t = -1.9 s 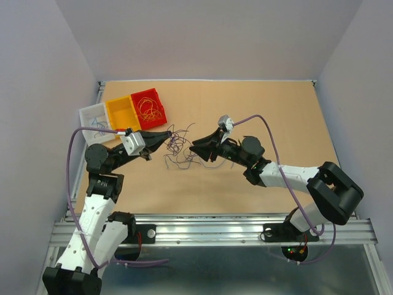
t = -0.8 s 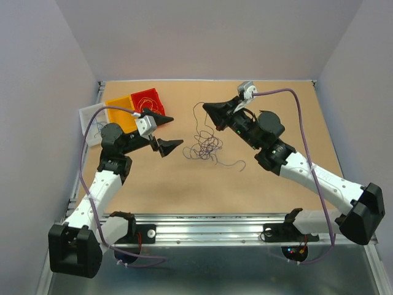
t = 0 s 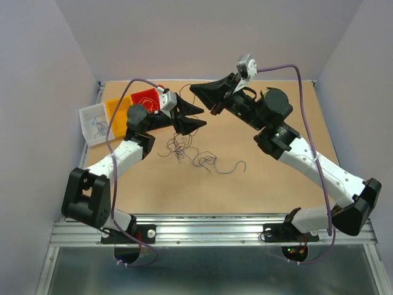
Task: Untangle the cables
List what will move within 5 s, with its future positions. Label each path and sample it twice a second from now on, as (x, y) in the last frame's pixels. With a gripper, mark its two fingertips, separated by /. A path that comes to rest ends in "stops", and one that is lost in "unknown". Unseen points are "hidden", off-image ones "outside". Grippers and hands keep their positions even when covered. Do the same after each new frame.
dark purple cable: (185, 125) (210, 56) (187, 109) (181, 124) (174, 121) (175, 127) (173, 128) (173, 129) (175, 125) (157, 99) (132, 86)
dark purple cable: (189, 152) (201, 151) stops
robot's left gripper: (203, 110)/(206, 121) (204, 123)/(208, 130) (149, 91)/(163, 101) (158, 104)/(164, 112) (167, 113)/(170, 118) (168, 112)/(172, 121) (175, 108)/(180, 122) (177, 110)/(181, 119) (179, 114)/(179, 114) (155, 86)/(155, 86) (130, 80)/(130, 80)
robot's right gripper: (191, 85)/(191, 85) (225, 31)/(225, 31) (204, 65)/(204, 65) (186, 87)/(186, 87) (174, 97)/(174, 97) (170, 101)/(170, 101) (167, 101)/(167, 101) (169, 99)/(169, 99) (171, 96)/(171, 96) (189, 113)/(198, 106) (225, 120)/(237, 113)

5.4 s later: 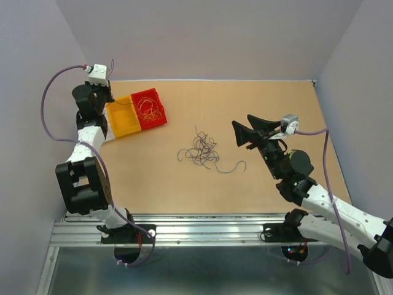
dark purple cable: (115, 89) (118, 98) (123, 105) (125, 112) (124, 117) stops
robot's left gripper: (110, 82)/(110, 82) (107, 84)/(107, 84) (120, 93)/(120, 93) (121, 104)/(121, 104) (126, 119)/(126, 119) (122, 122)/(130, 122) (115, 100)/(130, 102) (165, 100)/(183, 108) (162, 103)/(180, 112) (183, 115)/(194, 132) (201, 130)/(206, 148)
robot's right gripper: (232, 121)/(245, 115) (231, 121)/(244, 115) (232, 121)/(245, 116) (235, 123)/(249, 118) (235, 123)/(249, 118) (217, 124)/(232, 119) (207, 139)/(217, 136) (210, 140)/(218, 138) (207, 141)/(207, 141) (202, 137)/(202, 137) (202, 138)/(202, 138)

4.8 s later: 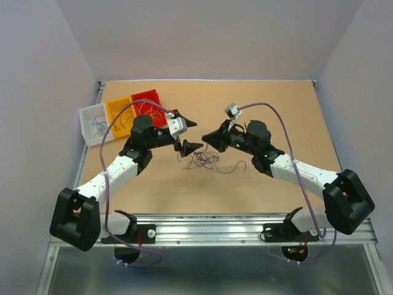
dark purple cable: (201, 156) (204, 151) (214, 115) (228, 75) (244, 61) (290, 79) (295, 80) (231, 103) (207, 136) (203, 154) (198, 161)
dark purple cable: (203, 159) (206, 157) (213, 136) (221, 127) (226, 123) (222, 129) (214, 141) stops
blue cable: (214, 161) (215, 162) (217, 161) (219, 156) (220, 149) (221, 144) (220, 141) stops
robot's left gripper: (197, 125)/(203, 144) (206, 138)/(209, 152) (207, 141)/(209, 153) (208, 144)/(208, 144) (213, 136)/(213, 136) (202, 128)/(210, 137) (191, 118)/(203, 132) (160, 101)/(177, 112) (159, 103)/(174, 118) (185, 123)/(189, 145) (193, 131)/(194, 152)
robot's right gripper: (201, 139)/(201, 139) (205, 130)/(205, 130) (220, 77)/(220, 77) (233, 42)/(233, 42) (278, 3)/(278, 3) outside (363, 7)/(363, 7) (250, 57)/(250, 57) (211, 104)/(211, 104) (191, 129)/(191, 129) (182, 138)/(182, 138)

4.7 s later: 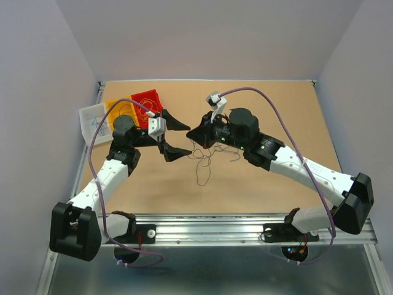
dark purple cable: (201, 160) (195, 162) (185, 162) (184, 157) (182, 142) (177, 137) (173, 139) (170, 138) (187, 145) (193, 148) (197, 161)
robot's left gripper: (190, 129)/(192, 151) (196, 134)/(196, 153) (198, 148)/(198, 148) (197, 140)/(197, 140) (195, 120)/(195, 120) (183, 109)/(183, 109) (179, 109)/(179, 109) (177, 109)/(177, 109) (201, 132)/(201, 132) (202, 135)/(203, 139) (203, 138)/(205, 147)
robot's right gripper: (186, 135)/(186, 135) (179, 137)/(179, 137) (180, 138)/(180, 138) (193, 156)/(204, 142) (182, 167)/(191, 153) (184, 159)/(191, 149) (188, 159)/(194, 153) (186, 151)/(186, 151) (198, 137)/(198, 137) (209, 134)/(209, 134) (204, 138)/(204, 138)

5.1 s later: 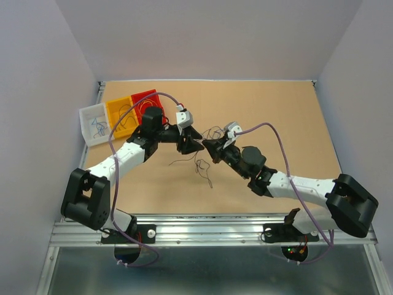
dark purple cable: (197, 165) (193, 164) (191, 163) (190, 172) (190, 173) (193, 175) (182, 157) (147, 118) (128, 117) stops
robot's left gripper: (203, 138)/(205, 148) (207, 142)/(207, 142) (207, 150)/(207, 150) (196, 160)/(199, 168) (193, 156)/(200, 172) (199, 167)/(200, 169) (191, 158)/(191, 158) (139, 98)/(139, 98) (116, 101)/(116, 101) (121, 114)/(121, 114) (121, 112)/(127, 114)
robot's right gripper: (203, 140)/(203, 140) (201, 141)/(205, 138) (227, 138)/(242, 135) (232, 142)/(247, 140) (230, 144)/(245, 141) (230, 144)/(246, 141) (231, 143)/(246, 141) (230, 144)/(245, 141) stops

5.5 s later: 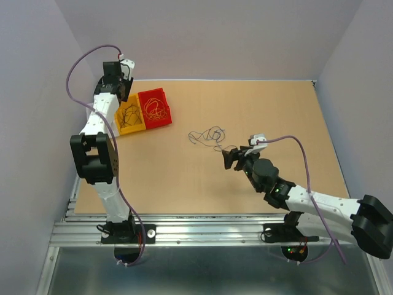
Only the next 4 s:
dark purple cable: (211, 139) (211, 139) (210, 138) (210, 138) (212, 141) (210, 143) (208, 145) (209, 150) (209, 154)
blue cable: (219, 141) (219, 141) (219, 141) (219, 142) (220, 144) (220, 145) (219, 146) (217, 148) (213, 149)
robot's left gripper: (115, 93)/(124, 96) (174, 103)/(187, 112) (175, 109)/(189, 118) (187, 114)/(198, 126) (201, 126)/(205, 145) (209, 138)/(209, 155) (211, 138)/(211, 152) (209, 145)/(209, 149) (193, 101)/(199, 110)
robot's right gripper: (223, 149)/(239, 146) (214, 141)/(225, 140) (213, 145)/(218, 145) (215, 139)/(215, 139) (206, 140)/(206, 140) (199, 136)/(199, 136) (195, 139)/(195, 139) (201, 143)/(208, 134) (211, 140)/(226, 136)

